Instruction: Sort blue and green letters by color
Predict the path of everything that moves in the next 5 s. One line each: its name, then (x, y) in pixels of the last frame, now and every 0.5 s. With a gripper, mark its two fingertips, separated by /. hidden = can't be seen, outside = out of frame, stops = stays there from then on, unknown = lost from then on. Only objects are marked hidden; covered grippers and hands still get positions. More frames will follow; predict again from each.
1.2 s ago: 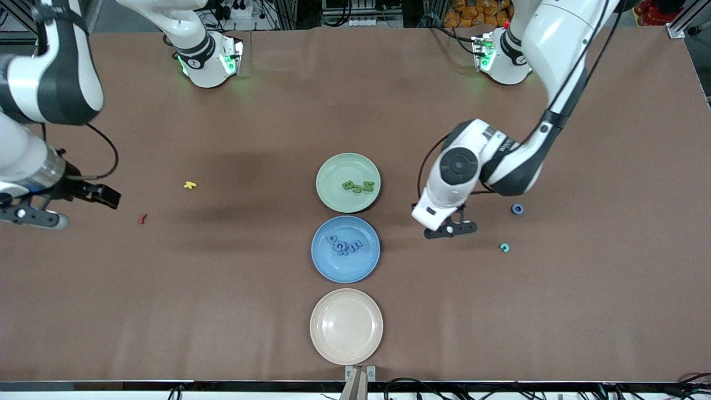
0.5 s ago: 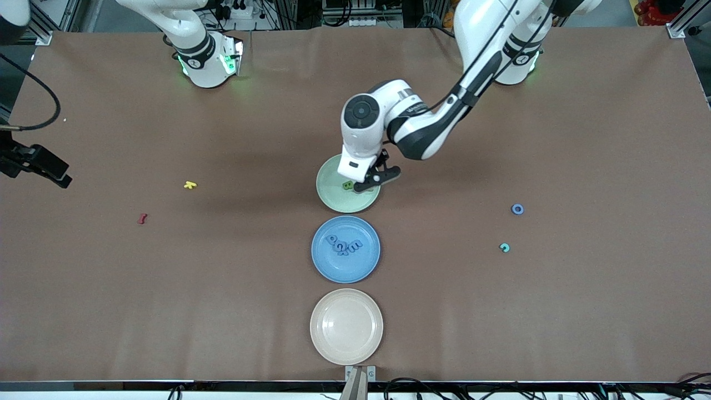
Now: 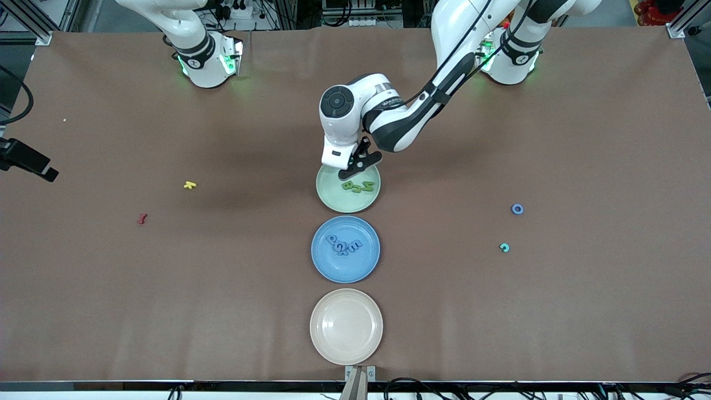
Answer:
robot's left gripper: (345, 163)/(353, 159) (342, 166)/(356, 158) (337, 176)/(364, 163) (357, 197)/(390, 191) (396, 218)/(433, 214) (453, 232)/(494, 231) (523, 215)/(567, 220) (558, 172)/(605, 175) (584, 151)/(633, 152) (599, 149)/(647, 148) (601, 149)/(648, 147)
robot's right gripper: (14, 168)/(55, 178) (20, 167)/(62, 176) (21, 164)/(64, 174) (23, 162)/(66, 171) (24, 162)/(68, 170) (29, 164)/(74, 167) stops

